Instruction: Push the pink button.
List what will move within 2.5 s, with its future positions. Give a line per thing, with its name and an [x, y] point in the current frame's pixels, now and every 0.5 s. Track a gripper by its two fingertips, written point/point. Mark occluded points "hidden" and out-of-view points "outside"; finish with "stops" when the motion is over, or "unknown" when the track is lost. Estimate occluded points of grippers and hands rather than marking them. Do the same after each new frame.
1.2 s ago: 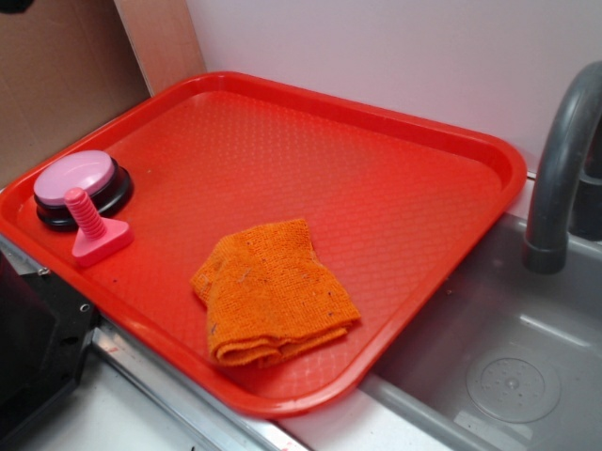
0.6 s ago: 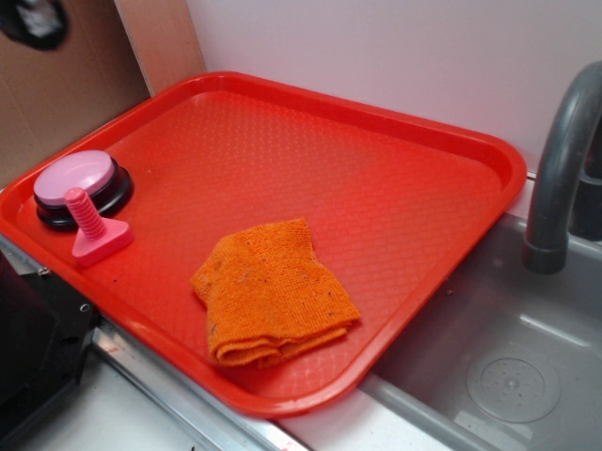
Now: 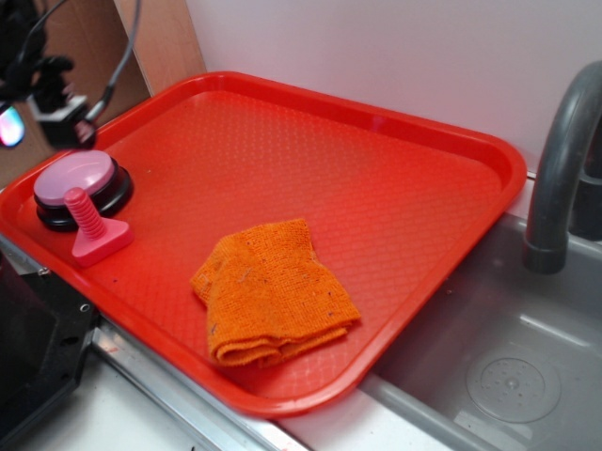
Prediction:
robot's right gripper: [16, 134]/[80, 136] [36, 160]/[93, 168] [74, 157]/[126, 169] [69, 160]/[118, 173] [55, 158]/[106, 171] [50, 124]/[106, 139]

